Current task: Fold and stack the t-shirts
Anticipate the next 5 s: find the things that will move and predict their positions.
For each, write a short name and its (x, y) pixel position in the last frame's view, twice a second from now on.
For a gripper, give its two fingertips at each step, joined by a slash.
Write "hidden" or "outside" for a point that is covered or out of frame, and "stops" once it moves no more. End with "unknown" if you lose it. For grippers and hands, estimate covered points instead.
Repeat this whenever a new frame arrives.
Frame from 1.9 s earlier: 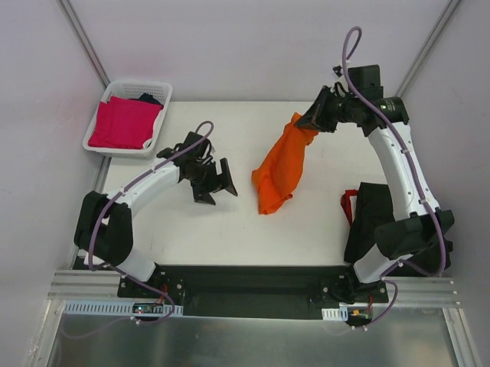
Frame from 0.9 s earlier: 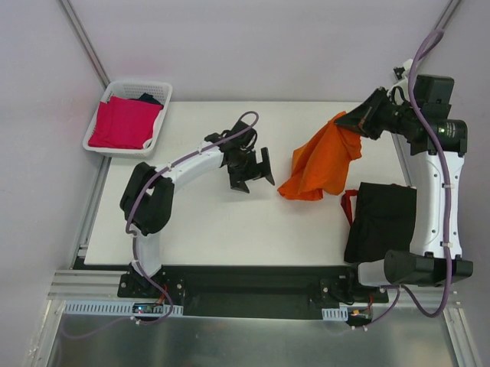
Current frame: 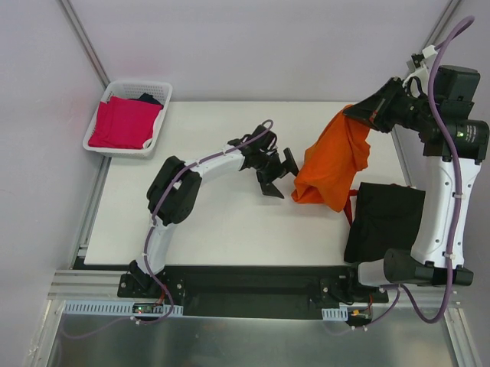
orange t-shirt: (334, 162) (329, 160) (331, 162) (328, 165) (324, 171) (323, 173) (291, 174) (281, 168) (280, 167) (215, 163) (187, 176)
robot's left gripper: (286, 196)/(305, 180) (293, 197)/(307, 174) (308, 204)/(320, 178) (311, 204)/(321, 179) (314, 192)/(323, 166) (321, 173)/(321, 173) (261, 157)/(261, 157) (262, 124)/(262, 123) (242, 141)/(243, 140) (206, 118)/(207, 118) (206, 142)/(207, 142)
robot's right gripper: (345, 112)/(345, 112) (344, 114)/(344, 114) (344, 114)/(344, 114) (343, 119)/(343, 119) (340, 129)/(340, 129) (340, 132)/(340, 132) (330, 157)/(330, 157) (325, 161)/(325, 161) (319, 160)/(319, 160) (326, 135)/(326, 135) (310, 168)/(310, 168)

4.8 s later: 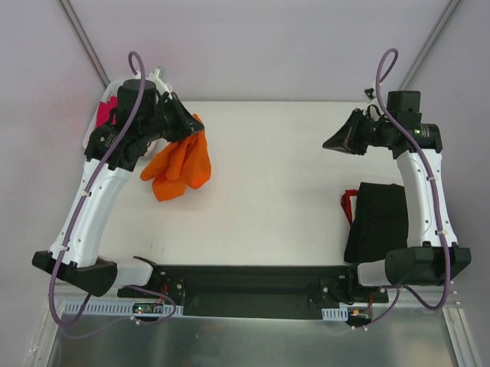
orange t-shirt: (181, 164) (196, 196) (211, 228) (212, 231) (212, 231) (212, 231) (212, 231) (212, 231) (212, 231) (210, 213) (214, 168)
robot's left gripper: (202, 125)/(203, 124) (205, 149)/(206, 148) (193, 197)/(195, 196) (190, 222)/(191, 222) (177, 232)/(184, 229) (166, 224)/(191, 212) (174, 215)/(195, 203) (178, 213)/(198, 201) (178, 216)/(198, 204) (185, 202)/(185, 202) (183, 121)/(184, 120)
robot's right gripper: (324, 145)/(324, 145) (300, 181)/(301, 181) (288, 190)/(289, 190) (271, 209)/(273, 210) (248, 210)/(257, 211) (248, 179)/(260, 183) (243, 180)/(253, 184) (235, 181)/(244, 185) (222, 189)/(227, 191) (229, 188)/(229, 188) (260, 120)/(260, 120)

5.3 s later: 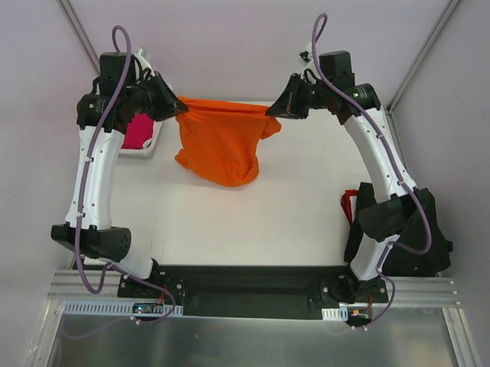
orange t-shirt: (223, 138) (252, 163) (269, 194) (269, 203) (269, 203) (269, 203) (269, 203) (269, 203) (261, 186) (242, 156) (230, 165)
robot's left gripper: (184, 107)/(185, 106) (180, 125)/(181, 124) (184, 180)/(185, 179) (197, 182)/(198, 182) (227, 164)/(228, 164) (238, 160)/(250, 148) (239, 163)/(250, 152) (245, 165)/(245, 165) (246, 128)/(246, 127) (239, 99)/(239, 99) (226, 106)/(227, 106)
robot's right gripper: (269, 114)/(269, 114) (287, 131)/(287, 131) (268, 195)/(275, 197) (285, 186)/(295, 188) (274, 179)/(283, 181) (279, 177)/(288, 180) (282, 178)/(291, 180) (285, 178)/(294, 180) (281, 179)/(290, 181) (274, 187)/(283, 189) (267, 187)/(276, 188)

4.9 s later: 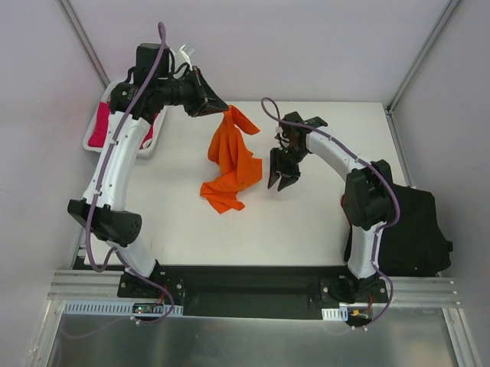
orange t-shirt: (231, 163) (226, 176) (226, 184) (224, 187) (223, 188) (222, 184) (220, 181) (220, 182) (213, 198) (209, 174) (177, 173)
robot's left gripper: (229, 106)/(229, 105) (218, 110)/(219, 110) (212, 126)/(213, 126) (209, 132)/(209, 132) (208, 136)/(208, 135) (209, 127)/(210, 127) (207, 119)/(208, 118) (203, 122)/(203, 122) (188, 150)/(189, 150) (203, 78)/(203, 77) (150, 109)/(151, 109)
robot's right gripper: (270, 188)/(278, 189) (263, 186)/(272, 188) (236, 182)/(244, 186) (232, 168)/(232, 168) (255, 174)/(262, 179) (242, 196)/(251, 199) (241, 203)/(245, 205) (236, 179)/(236, 179) (257, 160)/(258, 161) (254, 180)/(255, 181) (243, 192)/(250, 194)

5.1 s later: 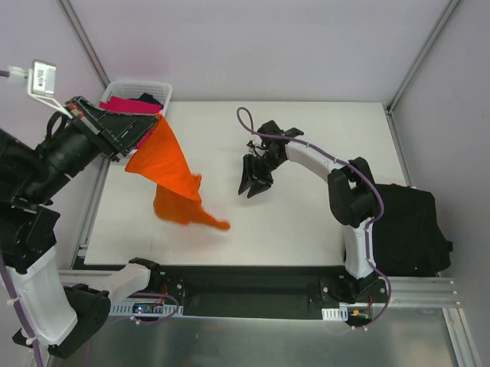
orange t-shirt: (170, 173) (197, 251) (203, 256) (203, 256) (203, 256) (201, 257) (203, 253) (216, 241) (234, 226) stops
robot's left gripper: (156, 110)/(157, 110) (181, 122)/(182, 122) (211, 148)/(212, 148) (205, 217)/(206, 217) (204, 235)/(205, 235) (207, 234)/(208, 234) (209, 228)/(210, 228) (216, 208)/(217, 208) (223, 202)/(224, 202) (225, 233)/(227, 233) (201, 277)/(204, 278)
robot's right gripper: (240, 194)/(248, 196) (234, 197)/(242, 200) (252, 185)/(261, 188) (258, 221)/(267, 222) (255, 238)/(265, 239) (242, 244)/(250, 244) (243, 226)/(243, 226) (280, 170)/(280, 170) (284, 159)/(288, 161) (278, 202)/(284, 204) (270, 211)/(276, 212)

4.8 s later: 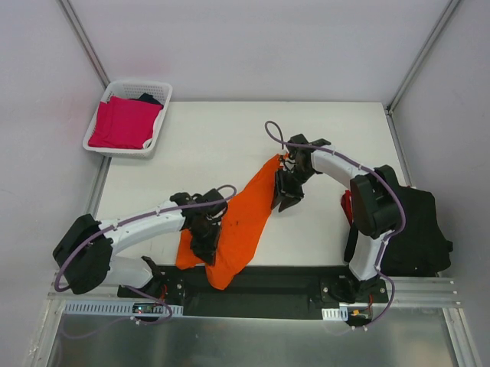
orange t-shirt: (234, 226) (234, 226) (234, 226) (234, 226) (236, 224) (235, 225) (235, 225) (235, 225) (236, 223) (241, 213) (231, 209)
robot's left gripper: (211, 262)/(214, 263) (191, 274)/(215, 277) (201, 256)/(226, 260) (194, 270)/(218, 273) (225, 253)/(229, 254) (224, 219)/(227, 219) (198, 224)/(221, 222) (199, 250)/(223, 250) (218, 251)/(219, 251) (233, 206)/(234, 206) (207, 176)/(208, 176)
robot's right gripper: (272, 208)/(278, 210) (265, 213)/(272, 215) (265, 214)/(271, 216) (265, 216)/(272, 217) (265, 216)/(271, 217) (266, 217)/(272, 218) stops

